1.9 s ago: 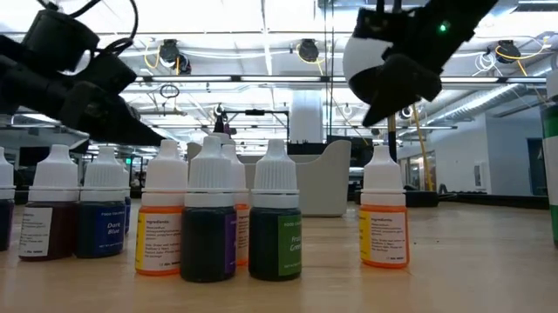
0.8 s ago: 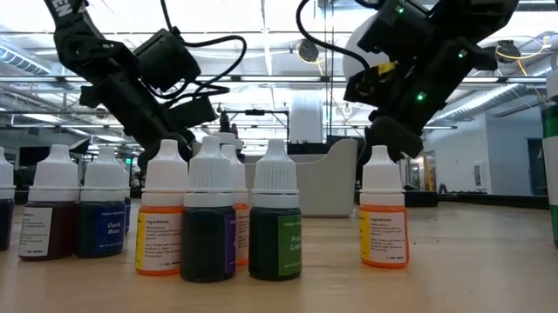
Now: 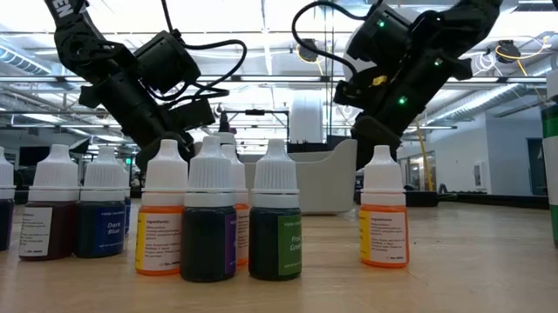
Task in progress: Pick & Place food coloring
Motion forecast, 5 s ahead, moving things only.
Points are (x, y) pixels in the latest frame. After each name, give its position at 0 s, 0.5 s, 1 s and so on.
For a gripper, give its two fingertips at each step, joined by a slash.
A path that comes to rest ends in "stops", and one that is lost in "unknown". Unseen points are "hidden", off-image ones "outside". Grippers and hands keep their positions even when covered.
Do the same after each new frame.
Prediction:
robot's left gripper: (217, 197)/(217, 197) (217, 198)/(217, 198) (217, 197)/(216, 198) (203, 207)/(203, 208) (198, 173)/(198, 175) (154, 72)/(153, 72) (139, 62)/(139, 62) (139, 72)/(139, 72) (141, 73)/(138, 72) (141, 71)/(138, 69) (141, 66)/(139, 63)
robot's right gripper: (336, 176)/(336, 176) (338, 179)/(338, 179) (341, 182)/(341, 182) (346, 186)/(346, 186) (370, 145)/(370, 145) (392, 75)/(392, 75) (410, 51)/(410, 51) (421, 55)/(421, 55) outside outside outside

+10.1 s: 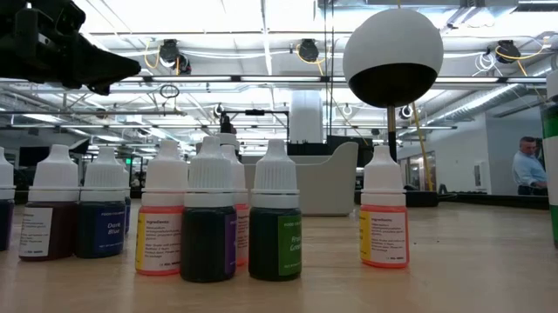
large blue food coloring bottle: hidden (400, 22) (391, 34) (374, 33) (318, 26) (275, 88) (260, 131) (255, 163) (253, 172) stops
robot's right gripper: outside outside outside/(376, 11) outside/(369, 9) outside (268, 56)/(271, 62) (257, 109)/(261, 112) (253, 141)/(257, 142) (248, 149)/(253, 149) (242, 131)/(251, 134) outside

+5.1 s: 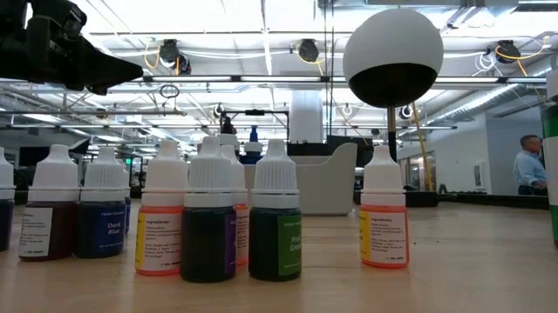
robot's left gripper: (144, 70)/(142, 69) (144, 70)/(142, 68) (144, 70)/(142, 69) (146, 87)/(145, 86) (146, 82)/(146, 81) (146, 81)/(146, 80) stops
robot's right gripper: outside (435, 13)/(417, 27) (447, 44)/(443, 47) (447, 55)/(447, 55) (445, 65)/(441, 67) (457, 57)/(456, 58) (459, 56)/(454, 58) (450, 53)/(450, 53) (457, 50)/(457, 50) (442, 5)/(432, 13) outside

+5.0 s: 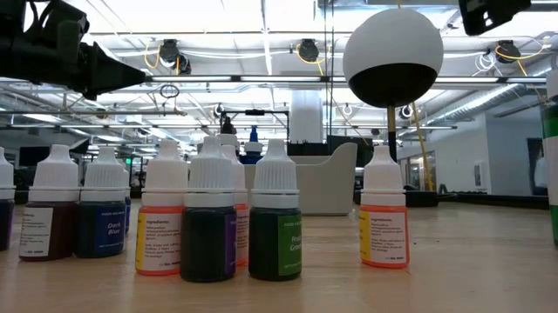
large green food coloring bottle: (555, 156) (555, 156) (555, 156) (556, 156) (553, 140) (476, 106) (380, 69) (285, 31) (260, 113) (256, 142) (253, 159)
robot's right gripper: outside outside/(494, 41) outside/(511, 107) outside/(535, 104) outside/(537, 97) outside/(456, 13) outside outside/(273, 9) (245, 92)/(249, 97) (241, 123)/(245, 126) (241, 130)/(246, 132)

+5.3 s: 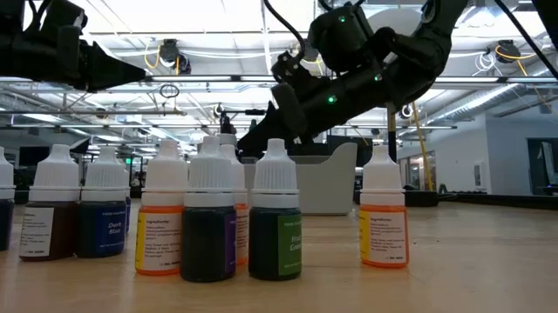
robot's left gripper: (147, 74)/(147, 73) (146, 75)/(147, 73) (147, 75)/(147, 74) (147, 75)/(147, 73) (145, 67)/(143, 65) (137, 66)/(137, 66) (135, 61)/(135, 61) (137, 63)/(137, 63) (140, 80)/(137, 78) stops
robot's right gripper: (237, 153)/(243, 154) (235, 153)/(243, 155) (233, 140)/(243, 142) (261, 67)/(265, 73) outside (422, 52)/(422, 52) (426, 74)/(426, 74) (424, 79)/(424, 79) (424, 76)/(424, 76) stops

